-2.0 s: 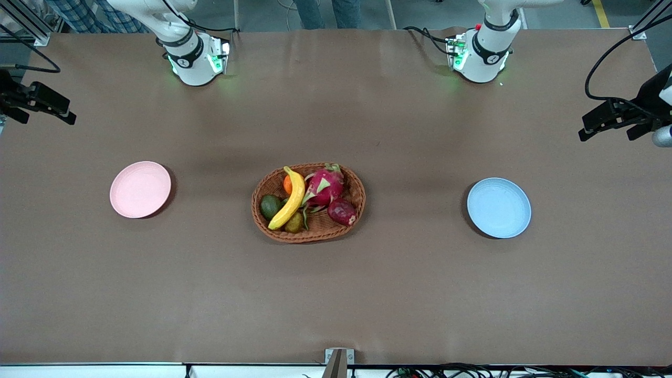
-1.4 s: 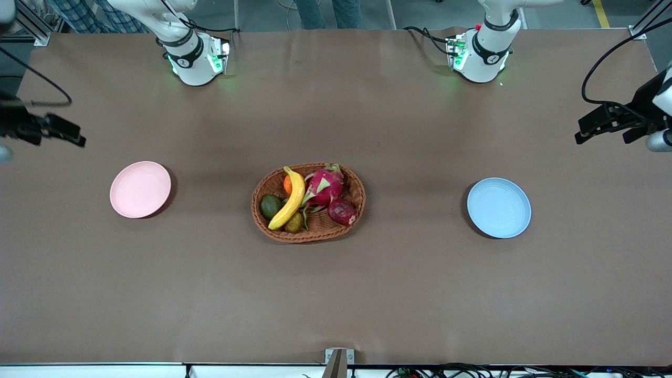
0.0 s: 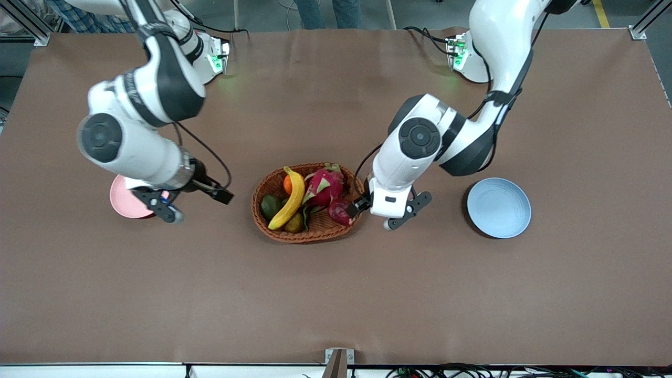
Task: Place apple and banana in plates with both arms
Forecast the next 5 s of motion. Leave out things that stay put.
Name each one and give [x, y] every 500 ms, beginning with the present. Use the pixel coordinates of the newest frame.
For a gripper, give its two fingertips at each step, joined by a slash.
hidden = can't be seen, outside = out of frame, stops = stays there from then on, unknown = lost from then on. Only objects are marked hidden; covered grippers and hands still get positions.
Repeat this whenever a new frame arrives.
yellow banana: [291, 198] [291, 198] [291, 198] [290, 199] [279, 203] [226, 201] [166, 195] [138, 190] [126, 186] [134, 185] [136, 187]
dark red apple: [342, 213] [342, 213] [342, 213] [342, 213] [342, 213] [343, 214] [398, 216] [466, 212] [486, 208] [495, 203] [494, 202]
robot's left gripper: [356, 212]/[381, 193] [337, 227]/[352, 202] [333, 222]/[349, 200] [336, 223]/[352, 201] [337, 221]/[348, 205] [339, 224]/[350, 208] [398, 228]/[412, 211] [470, 223]/[486, 209] [484, 219]/[498, 206] [492, 214]/[506, 201] [492, 211]/[505, 198]
robot's right gripper: [203, 177]/[229, 196] [265, 198]/[286, 217] [276, 200]/[295, 217] [287, 199]/[299, 209] [276, 207]/[285, 215] [228, 204]/[237, 211] [167, 197]/[177, 201] [134, 192]/[144, 195] [129, 188]/[138, 190] [136, 187]/[144, 189] [126, 191]/[145, 197]

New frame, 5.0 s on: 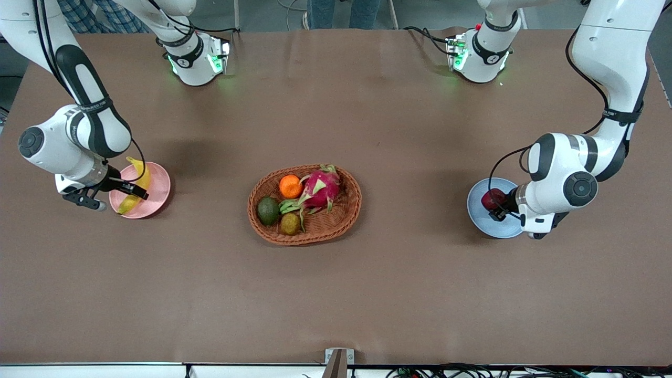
dark red apple: [495, 202] [492, 205] [490, 209] [488, 213] [485, 218] stops
robot's left gripper: [492, 211]/[505, 198] [491, 212]/[506, 197] [501, 215]/[527, 202] [523, 204]/[556, 200] [561, 177]/[602, 175] [576, 165]/[621, 164] [583, 163]/[629, 163] [584, 163]/[631, 163] [582, 164]/[628, 163] stops
robot's right gripper: [126, 191]/[145, 197] [108, 198]/[132, 203] [48, 183]/[80, 188] [23, 167]/[61, 170] [16, 160]/[55, 163] [14, 145]/[55, 146] [16, 127]/[58, 127] [25, 115]/[67, 114] [21, 104]/[64, 104] [26, 106]/[70, 105] [27, 107]/[71, 106]

